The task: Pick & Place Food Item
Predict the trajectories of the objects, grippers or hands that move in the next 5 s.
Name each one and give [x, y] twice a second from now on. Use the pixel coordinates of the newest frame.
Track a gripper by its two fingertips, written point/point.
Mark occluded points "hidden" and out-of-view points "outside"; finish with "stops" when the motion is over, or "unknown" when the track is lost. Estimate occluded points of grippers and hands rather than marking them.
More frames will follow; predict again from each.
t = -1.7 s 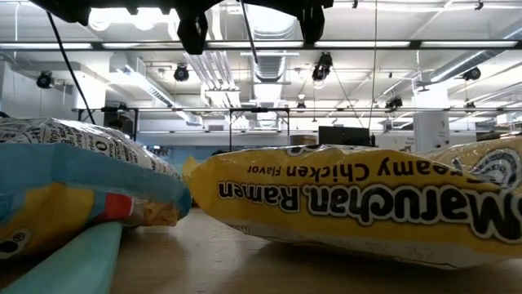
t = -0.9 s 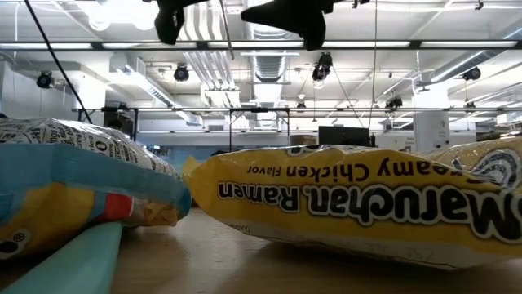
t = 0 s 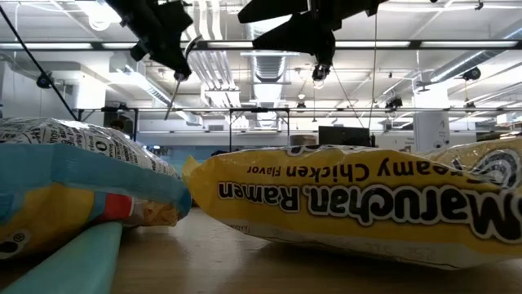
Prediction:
metal utensil: [180, 77] [179, 117] [184, 140] [177, 145] [175, 149] [170, 153] [167, 155] [162, 157] [157, 161] hidden hidden
robot's left gripper: [188, 75]/[188, 74] [183, 117]/[184, 117] [183, 146]/[184, 147] [174, 151]/[174, 151] [174, 156]/[174, 156] [165, 163]/[165, 163] [162, 163]/[162, 163] [158, 164]/[158, 164] [139, 174]/[139, 174] [128, 180]/[128, 180] [124, 191]/[124, 191]

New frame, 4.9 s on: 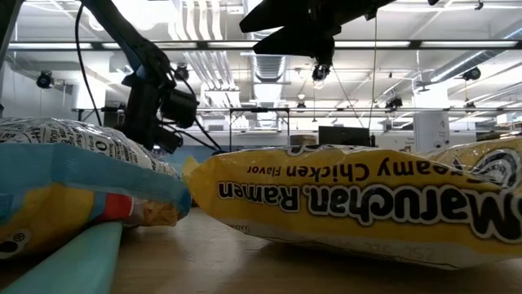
robot's left gripper: [124, 189]/[124, 189] [123, 193]/[123, 193] [125, 193]/[125, 193] [125, 193]/[126, 193] [131, 174]/[132, 176] [144, 134]/[143, 132] [126, 115]/[103, 112] [111, 144]/[85, 144] [100, 167]/[67, 170] [92, 161]/[58, 159] [109, 161]/[54, 155]
robot's right gripper: [241, 30]/[253, 50] [241, 30]/[253, 50] [241, 30]/[253, 50] [241, 29]/[253, 50] [241, 30]/[253, 50] [241, 30]/[253, 50] [241, 29]/[253, 50] [240, 20]/[250, 47] stops

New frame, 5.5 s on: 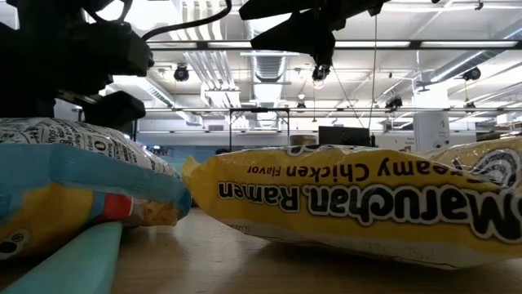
spice jar with white label: hidden hidden hidden hidden hidden [155, 88] [179, 66] [204, 44] [212, 34] [210, 32] [208, 30]
robot's left gripper: [108, 176]/[50, 174] [108, 191]/[52, 195] [113, 198]/[62, 204] [100, 206]/[64, 211] [94, 203]/[57, 206] [131, 122]/[106, 105] [175, 67]/[176, 30] [177, 66]/[181, 29] [172, 65]/[174, 26] [169, 62]/[170, 22] [168, 62]/[169, 22]
robot's right gripper: [241, 16]/[251, 44] [241, 16]/[251, 44] [240, 16]/[251, 44] [240, 16]/[251, 44] [243, 20]/[252, 47] [269, 34]/[270, 55] outside outside outside [234, 16]/outside [235, 23]/[237, 4]

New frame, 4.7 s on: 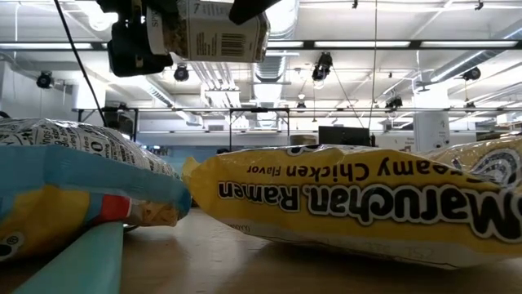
spice jar with white label: [209, 30] [208, 29] [207, 28] [206, 24] [205, 23] [205, 22] [207, 16] [219, 7] [230, 3] [238, 0] [243, 0]
robot's left gripper: [169, 63]/[170, 22] [168, 62]/[169, 21] [167, 61]/[168, 19] [167, 55]/[166, 11] [167, 55]/[166, 11] [168, 53]/[168, 9] [178, 60]/outside [191, 36]/outside [202, 13]/outside outside outside
robot's right gripper: [236, 21]/[237, 2] [233, 21]/[237, 1] [237, 27]/[233, 8] [233, 43]/[230, 24] [233, 48]/[228, 30] [232, 42]/[230, 28] [225, 37]/[235, 31] [230, 8]/[247, 4] outside outside outside

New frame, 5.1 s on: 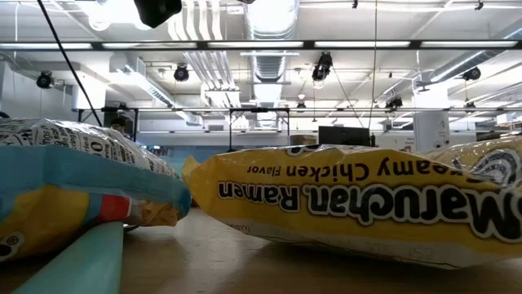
spice jar with white label: [245, 0] hidden [222, 2] [236, 27] [250, 55] [258, 92] [249, 133] [240, 146] [230, 146] [231, 152] [234, 161]
robot's left gripper: outside outside [202, 0]/outside [212, 41]/[219, 19] [237, 55]/[244, 38] [250, 89]/[255, 82] [243, 129]/[249, 127] [232, 138]/[235, 137] [227, 138]/[227, 135] [231, 144]/[230, 142] [232, 153]/[231, 152]
robot's right gripper: outside outside [238, 6]/outside [297, 21]/[323, 12] [335, 0]/[351, 18] outside/[340, 3] outside/[340, 33] [329, 12]/[328, 52] [328, 26]/[329, 61] stops

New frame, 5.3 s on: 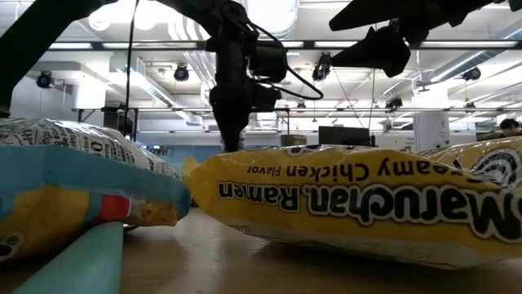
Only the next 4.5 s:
robot's left gripper: [233, 156]/[232, 155] [236, 157]/[236, 154] [239, 129]/[242, 124] [221, 89]/[229, 71] [220, 69]/[221, 37] [215, 74]/[213, 42] [217, 55]/[212, 18] [215, 50]/[207, 13] stops
robot's right gripper: [329, 29]/[330, 64] [329, 29]/[330, 64] [329, 37]/[333, 71] [337, 68]/[355, 101] [369, 102]/[400, 123] [469, 112]/outside [520, 114]/outside outside outside outside

